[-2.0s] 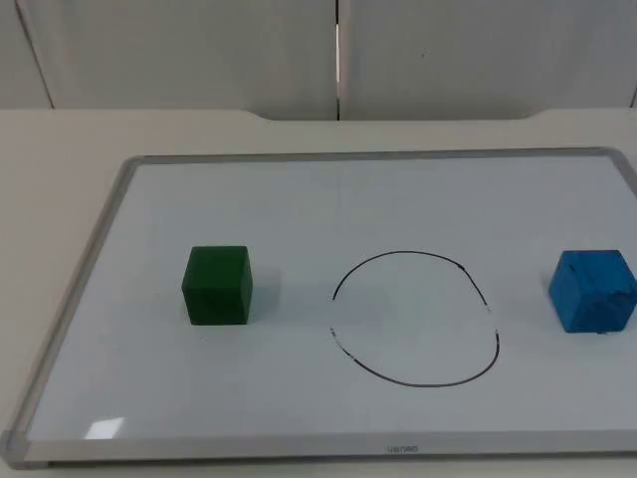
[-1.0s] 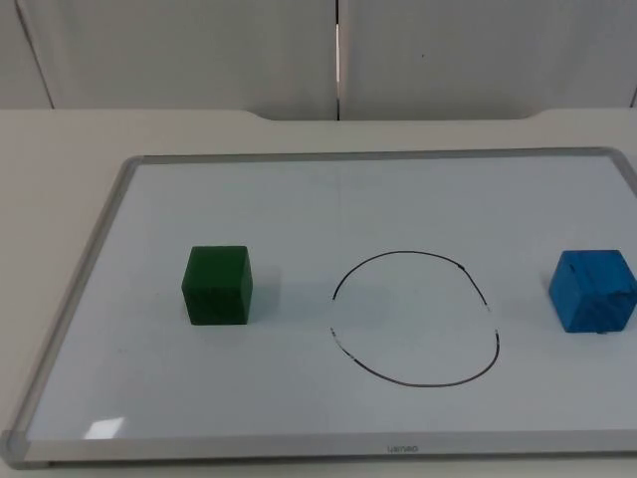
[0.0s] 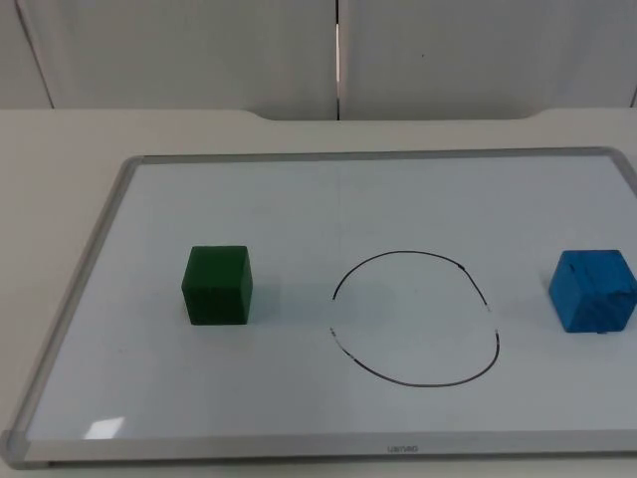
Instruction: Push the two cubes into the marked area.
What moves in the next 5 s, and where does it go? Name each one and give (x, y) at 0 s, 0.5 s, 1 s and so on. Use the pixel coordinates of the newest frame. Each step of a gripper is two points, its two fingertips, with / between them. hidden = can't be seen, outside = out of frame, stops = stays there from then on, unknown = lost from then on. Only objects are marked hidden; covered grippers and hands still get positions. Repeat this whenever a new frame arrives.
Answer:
green cube: (217, 285) (217, 285) (217, 285) (217, 285) (217, 285) (217, 285) (217, 285) (228, 287) (245, 290) (260, 294) (275, 297)
robot's left gripper: outside outside (25, 58)/(25, 58) (119, 162)/(119, 162) (132, 235)/(132, 235) (158, 277)/(158, 277) (167, 292)/(167, 292) (182, 295)/(182, 295) (207, 299)/(207, 299) (216, 284)/(216, 284) (226, 294)/(226, 294)

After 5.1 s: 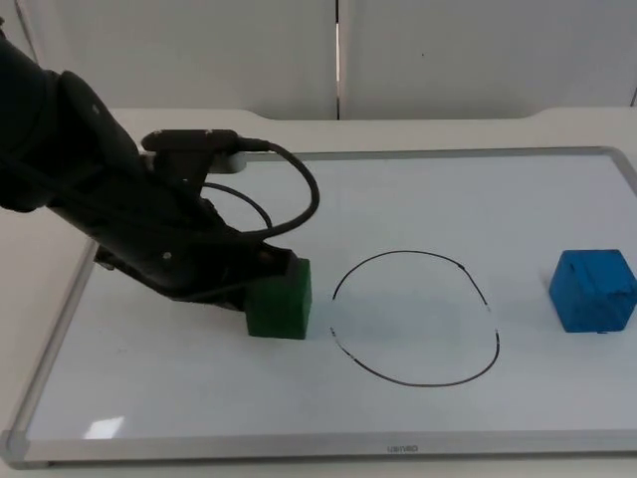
green cube: (278, 298) (293, 302) (308, 305) (315, 306) (336, 309) (354, 311) (362, 311) (374, 310) (382, 310) (387, 311) (390, 312)
robot's left gripper: (239, 298)/(239, 298) (249, 303)/(249, 303) (271, 309)/(271, 309) (279, 309)/(279, 309) (297, 313)/(297, 313) (313, 315)/(313, 315) (319, 304)/(319, 304) (330, 316)/(330, 316) (353, 315)/(353, 315) (302, 194)/(302, 194) outside

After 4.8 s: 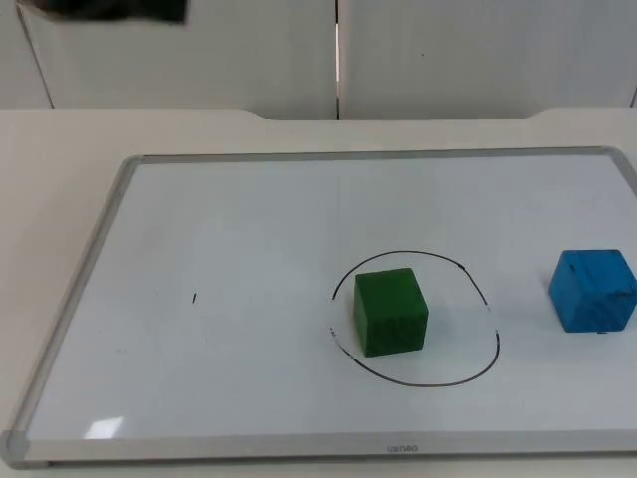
robot's left gripper: (191, 22)/(191, 22) outside outside stops

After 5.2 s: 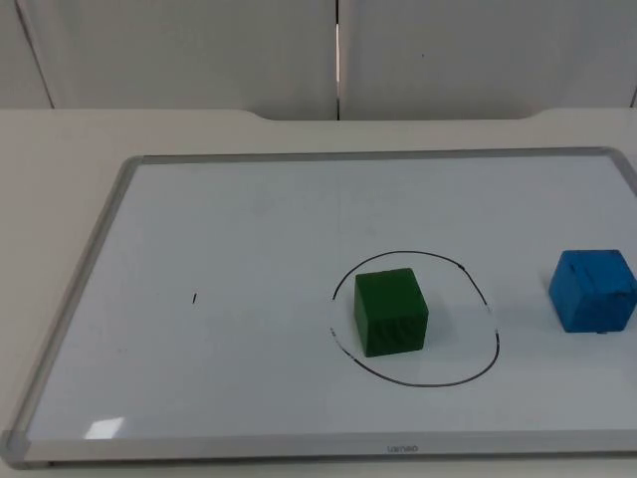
blue cube: (593, 291) (593, 291) (593, 291) (593, 291) (593, 291) (593, 291) (593, 291) (586, 293) (571, 296) (568, 297) (562, 297)
robot's right gripper: outside outside outside outside outside outside outside outside (619, 311)/(619, 311) (620, 314)/(621, 314) (615, 320)/(616, 320)

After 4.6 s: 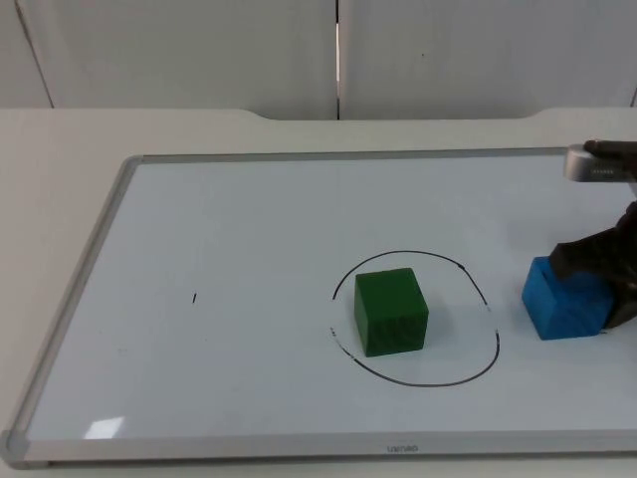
blue cube: (567, 297) (561, 297) (535, 298) (510, 299) (503, 298) (492, 301) (477, 306) (462, 312) (454, 314) stops
robot's right gripper: (621, 315)/(621, 315) (613, 321)/(614, 321) (596, 321)/(596, 321) (558, 317)/(558, 317) (552, 297)/(552, 297) (537, 297)/(537, 297) (526, 295)/(527, 295) (510, 307)/(511, 307) (516, 299)/(516, 299) (604, 24)/(604, 24) outside

